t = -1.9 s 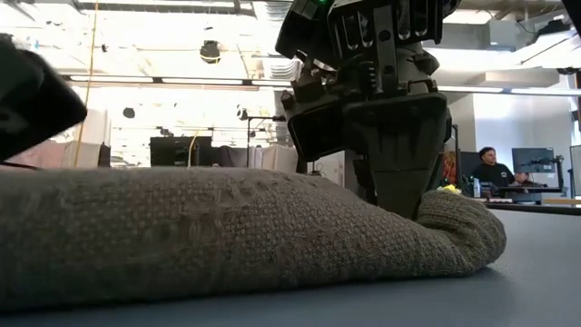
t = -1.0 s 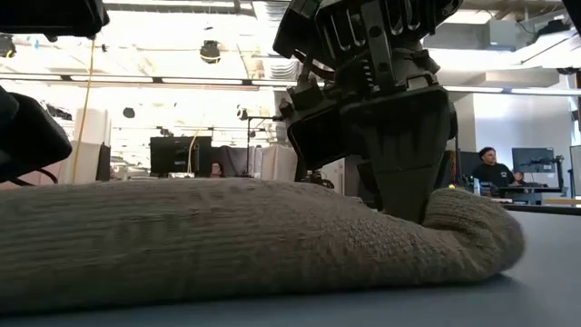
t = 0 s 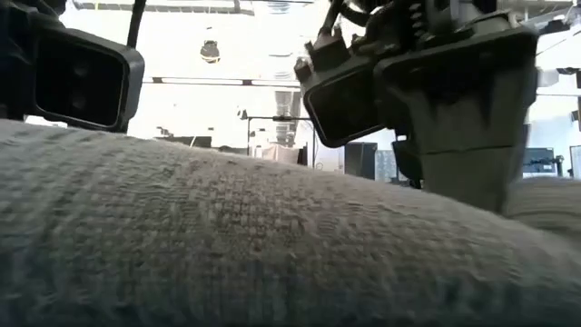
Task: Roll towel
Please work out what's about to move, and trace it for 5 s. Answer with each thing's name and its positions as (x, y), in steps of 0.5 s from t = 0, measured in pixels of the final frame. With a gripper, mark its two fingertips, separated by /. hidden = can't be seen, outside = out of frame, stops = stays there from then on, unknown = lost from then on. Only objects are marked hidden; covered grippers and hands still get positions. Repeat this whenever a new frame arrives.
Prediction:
beige woven towel: (259, 238) (259, 235) (259, 234) (272, 245) (286, 254) (292, 250) (297, 245) (301, 247) (302, 252) (304, 257) (299, 237)
left gripper: outside outside outside (5, 223)/(41, 204) (5, 247)/(38, 227) (5, 247)/(37, 227) (5, 247)/(37, 227) (4, 248)/(32, 228) (2, 249)/(26, 230) (0, 250)/(19, 231) outside
right gripper: (472, 254)/(443, 238) (480, 254)/(452, 238) (477, 254)/(452, 238) (472, 254)/(450, 238) (463, 253)/(443, 236) (468, 179)/(461, 164) (474, 106)/(479, 92) (497, 107)/(498, 94) (533, 158)/(519, 144) (569, 208)/(540, 194) outside

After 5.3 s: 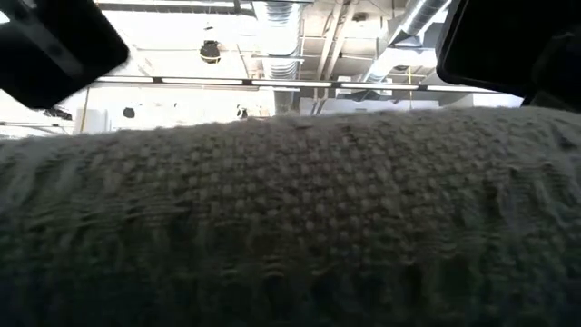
beige woven towel: (295, 222) (295, 220) (296, 220) (297, 218) (292, 201) (288, 184) (286, 186) (286, 209) (293, 234) (308, 246) (315, 250)
left gripper: outside outside outside outside outside outside outside outside (0, 236)/(21, 213) (2, 273)/(28, 244) (5, 276)/(44, 250)

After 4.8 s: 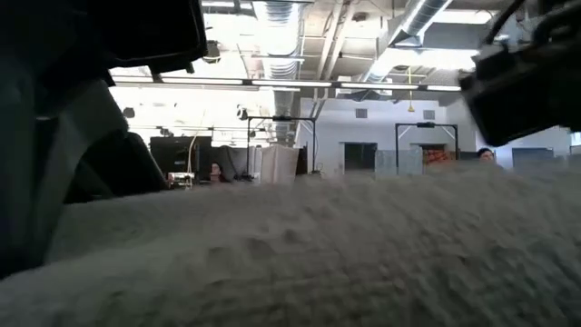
beige woven towel: (313, 251) (318, 249) (322, 249) (313, 256) (309, 256) (304, 256) (297, 253) (291, 247) (306, 255) (318, 242) (318, 192)
left gripper: (5, 277)/(44, 250) (5, 274)/(44, 250) (36, 271)/(91, 241) (44, 259)/(89, 238) (57, 243)/(100, 223) (71, 227)/(111, 209) outside outside outside (113, 259)/(104, 241) outside

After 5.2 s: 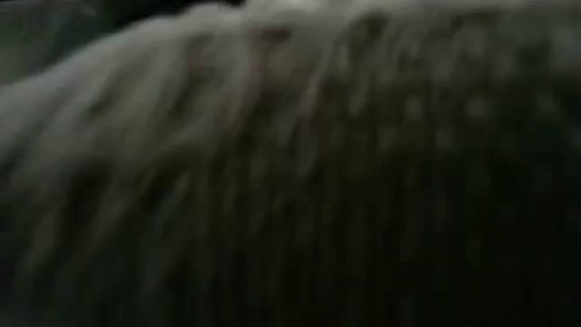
beige woven towel: (318, 173) (359, 186) (381, 202) (407, 213) (432, 206) (434, 202) (435, 201) (433, 195) (428, 186) (424, 187) (415, 191)
left gripper: outside (182, 136)/(182, 182) (224, 149)/(217, 184) (273, 160)/(260, 186) (329, 164)/(316, 185) (351, 164)/(339, 182) (343, 157)/(332, 175) (332, 144)/(320, 165) (319, 126)/(307, 152) (314, 121)/(302, 149) outside

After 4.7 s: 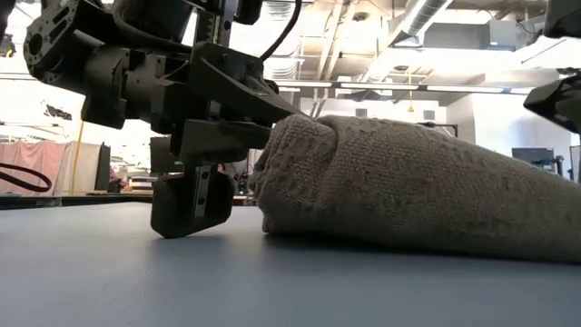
beige woven towel: (422, 189) (411, 192) (399, 195) (387, 197) (377, 198) (376, 200) (365, 213) (322, 232) (320, 211) (328, 198) (327, 222)
left gripper: (313, 121)/(301, 148) outside outside (286, 23)/(272, 29) (279, 84)/(256, 87) (262, 155)/(231, 145) (232, 237)/(227, 188) (191, 233)/(206, 200) (109, 235)/(142, 193) outside (271, 171)/(241, 163)
right gripper: outside outside outside (579, 195)/(563, 186) (579, 195)/(560, 188) (579, 198)/(558, 192) (578, 202)/(557, 197) (579, 210)/(561, 204) (575, 230)/(552, 220) (571, 241)/(543, 229) (570, 241)/(543, 229)

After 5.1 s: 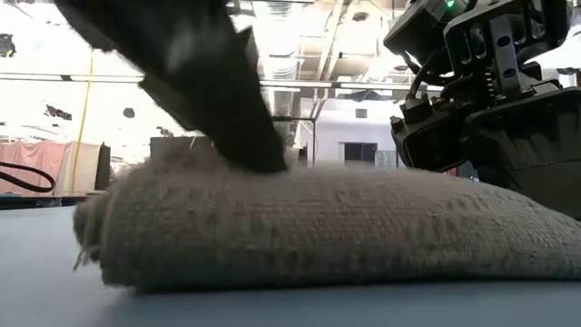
beige woven towel: (327, 227) (336, 234) (323, 237) (309, 240) (304, 241) (304, 242) (304, 242) (300, 245) (296, 244) (291, 242) (286, 240)
left gripper: (271, 171)/(241, 163) (252, 217)/(227, 207) (243, 225)/(216, 215) (233, 232)/(206, 222) (230, 235)/(202, 225) (232, 235)/(204, 225) (233, 235)/(205, 225) (235, 235)/(207, 225) (253, 179)/(229, 171) (275, 110)/(256, 104) (296, 40)/(283, 36)
right gripper: (570, 241)/(543, 229) (572, 227)/(545, 220) outside outside outside (549, 150)/(565, 136) (517, 140)/(541, 133) (530, 173)/(554, 164) (548, 196)/(558, 187) (564, 214)/(558, 205) (579, 232)/(558, 223)

